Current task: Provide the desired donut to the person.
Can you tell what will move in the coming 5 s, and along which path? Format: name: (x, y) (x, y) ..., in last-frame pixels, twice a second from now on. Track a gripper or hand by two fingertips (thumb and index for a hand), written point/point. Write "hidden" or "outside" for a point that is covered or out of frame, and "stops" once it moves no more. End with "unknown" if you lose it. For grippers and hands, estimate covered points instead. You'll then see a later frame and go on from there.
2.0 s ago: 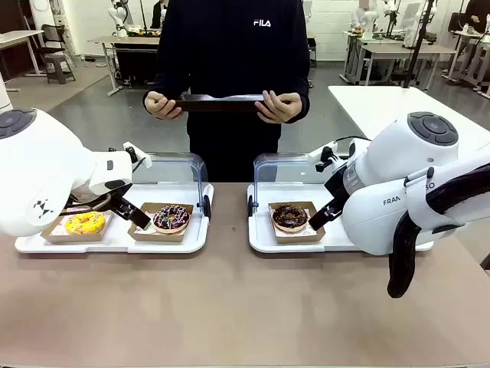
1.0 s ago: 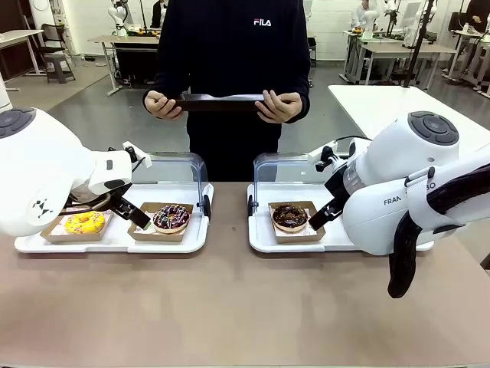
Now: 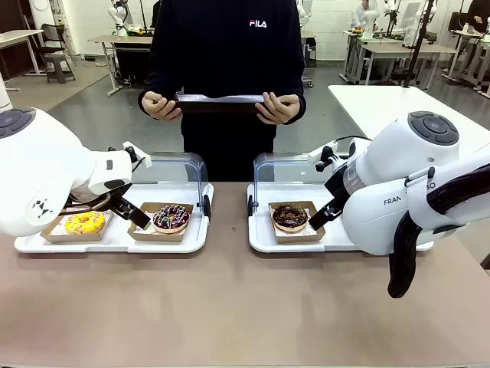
hand on the right: (278, 98)/(271, 93) (282, 99)/(275, 94) (286, 100)/(279, 96) (285, 100)/(278, 94) (277, 100)/(270, 94) (276, 99)/(269, 94) (278, 97)/(271, 92) (277, 97)/(271, 91) (277, 98)/(271, 95) (278, 100)/(271, 104) (278, 102)/(272, 113)
robot's left gripper: (147, 227)/(122, 210) (147, 227)/(122, 210) (136, 205)/(112, 190) (61, 185)/(45, 171) (28, 177)/(13, 161) (20, 180)/(6, 164) stops
robot's right gripper: (339, 209)/(313, 226) (339, 209)/(313, 226) (354, 185)/(331, 205) (426, 163)/(419, 191) (438, 164)/(434, 191) (432, 164)/(429, 191) (431, 159)/(429, 189) (428, 151)/(426, 182) (425, 147)/(422, 176) (426, 149)/(423, 178) (429, 150)/(425, 178)

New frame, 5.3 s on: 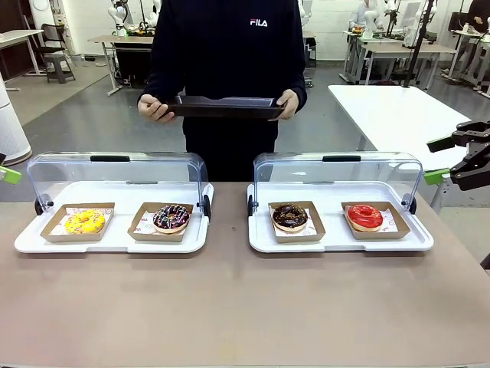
dark serving tray: (222, 107) (232, 109) (239, 107) (239, 106) (234, 107) (231, 108) stops
hand on the left: (157, 100)/(162, 106) (99, 136)/(80, 151) stops
hand on the right: (278, 103)/(273, 119) (288, 107)/(288, 120) (295, 106)/(293, 119) (295, 104)/(293, 118) (290, 103)/(288, 118) stops
robot's left gripper: (18, 181)/(4, 163) (18, 181)/(4, 163) (18, 181)/(4, 162) (18, 181)/(4, 163) (24, 186)/(13, 166) (23, 220)/(35, 193) (36, 234)/(55, 207) (43, 240)/(56, 214) (47, 241)/(58, 216) (54, 235)/(55, 232) (53, 236)/(55, 233)

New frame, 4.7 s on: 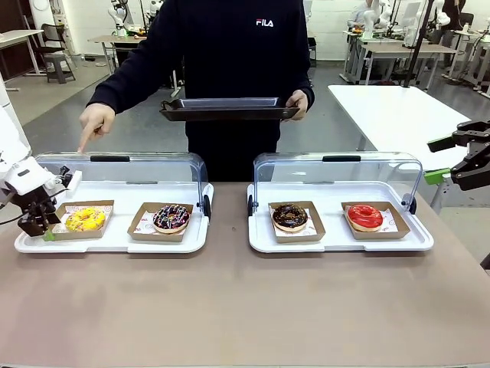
yellow donut in cardboard box: (81, 220) (81, 217) (79, 217) (65, 214) (41, 208) (25, 164) (27, 168) (27, 169) (27, 169) (27, 169) (46, 152)
dark serving tray: (230, 110) (230, 110) (230, 110) (230, 111) (229, 114) (227, 115) (225, 115) (221, 118) (222, 140) stops
hand on the left: (98, 136)/(80, 152) (98, 136)/(80, 152) (98, 136)/(80, 152) (142, 115)/(134, 124) (170, 109)/(166, 118) (171, 113)/(166, 120) (170, 114)/(166, 120) (164, 115)/(159, 123) (156, 133)/(151, 141) (154, 135)/(149, 143) (151, 132)/(150, 144)
hand on the right: (287, 106)/(286, 120) (288, 106)/(286, 120) (288, 106)/(286, 120) (288, 107)/(287, 121) (287, 109)/(291, 123) (287, 109)/(291, 123) (286, 107)/(290, 123) (288, 111)/(292, 123) (298, 136)/(297, 145) stops
robot's left gripper: (50, 240)/(57, 224) (53, 238)/(55, 235) (51, 235)/(51, 235) (33, 235)/(33, 235) outside outside outside outside outside outside outside

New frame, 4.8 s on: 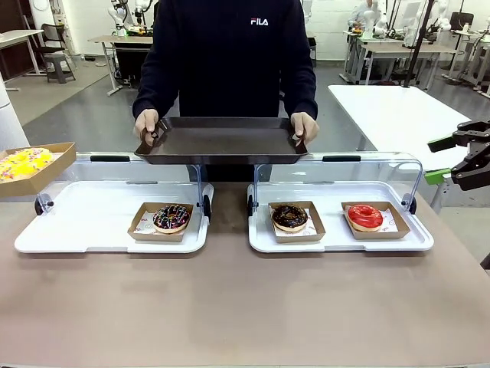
yellow donut in cardboard box: (27, 169) (75, 128) (174, 107) (181, 126) (186, 142) (186, 142) (185, 139) (191, 125) (193, 120) stops
dark serving tray: (221, 141) (222, 143) (222, 143) (222, 143) (222, 143) (222, 143) (222, 140) (224, 126) (225, 122) stops
hand on the left: (151, 131)/(150, 143) (151, 133)/(151, 146) (151, 133)/(151, 146) (151, 133)/(151, 146) (151, 133)/(151, 146) (151, 133)/(151, 146) (152, 131)/(151, 143) (162, 114)/(159, 127) (165, 111)/(160, 123) stops
hand on the right: (299, 135)/(298, 144) (299, 136)/(298, 146) (299, 136)/(298, 146) (299, 136)/(298, 146) (299, 136)/(298, 146) (299, 136)/(298, 146) (299, 133)/(297, 143) (292, 120)/(294, 130) (289, 116)/(293, 126) (288, 115)/(293, 124) (286, 114)/(291, 123)
robot's left gripper: outside (44, 147)/(44, 146) (152, 123)/(152, 122) (166, 147)/(166, 146) (157, 157)/(166, 140) (154, 151)/(163, 136) (149, 151)/(161, 132) (150, 152)/(162, 133) (150, 152)/(162, 132) (110, 149)/(122, 130) (36, 197)/(45, 170)

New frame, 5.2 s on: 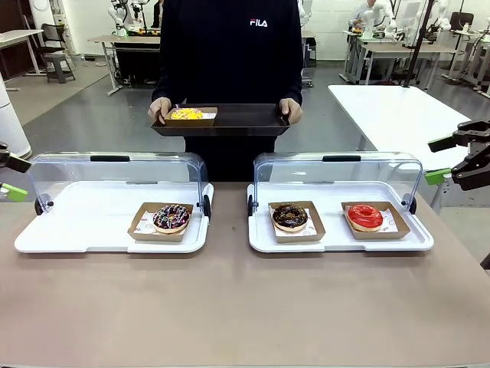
yellow donut in cardboard box: (191, 117) (189, 116) (186, 114) (184, 113) (181, 111) (177, 111) (168, 114) (167, 114) (181, 114) stops
dark serving tray: (220, 120) (219, 119) (216, 118) (213, 116) (210, 115) (205, 115) (197, 117) (196, 117) (210, 117) stops
hand on the left: (164, 114)/(157, 121) (164, 112)/(155, 119) (162, 111)/(153, 118) (160, 109)/(152, 116) (158, 108)/(151, 115) (154, 108)/(149, 115) (144, 111)/(139, 117) (143, 111)/(138, 117) (157, 111)/(151, 117) stops
hand on the right: (285, 113)/(289, 123) (283, 112)/(287, 121) (283, 113)/(287, 122) (283, 114)/(287, 124) (283, 116)/(287, 125) (278, 135)/(288, 153) stops
robot's left gripper: (27, 199)/(33, 172) (13, 193)/(15, 166) (18, 182)/(18, 155) stops
robot's right gripper: (430, 150)/(426, 178) (430, 150)/(426, 178) (430, 150)/(426, 178) (430, 150)/(426, 178) (430, 150)/(426, 178) (430, 150)/(426, 178) (430, 150)/(426, 178) (430, 150)/(426, 178) (421, 146)/(418, 174) (334, 161)/(334, 184) (334, 193)/(335, 218)

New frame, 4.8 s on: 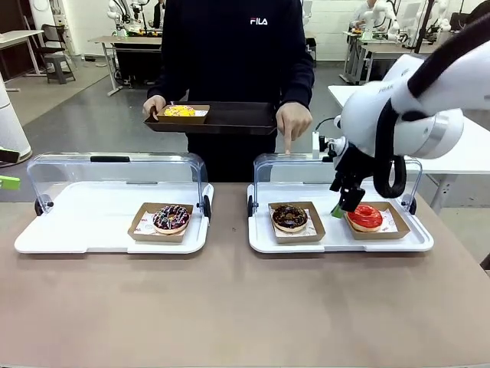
chocolate donut in cardboard box: (296, 222) (296, 222) (296, 222) (296, 222) (296, 222) (296, 222) (295, 219) (294, 217) (301, 216) (298, 217) (310, 192)
hand on the right: (280, 132)/(288, 153) (279, 132)/(288, 153) (279, 132)/(288, 153) (279, 132)/(288, 153) (279, 132)/(288, 153) (279, 132)/(288, 153) (278, 132)/(287, 153) (278, 132)/(287, 153) (278, 132)/(287, 153) (276, 123)/(282, 138) (274, 115)/(277, 128)
robot's right gripper: (334, 191)/(336, 215) (334, 189)/(336, 213) (319, 198)/(322, 223) (312, 211)/(317, 236) (310, 217)/(316, 237) (314, 227)/(317, 238) (314, 234)/(314, 235) (314, 232)/(314, 233) (322, 228)/(323, 229) (328, 242)/(328, 243) (343, 209)/(343, 210)

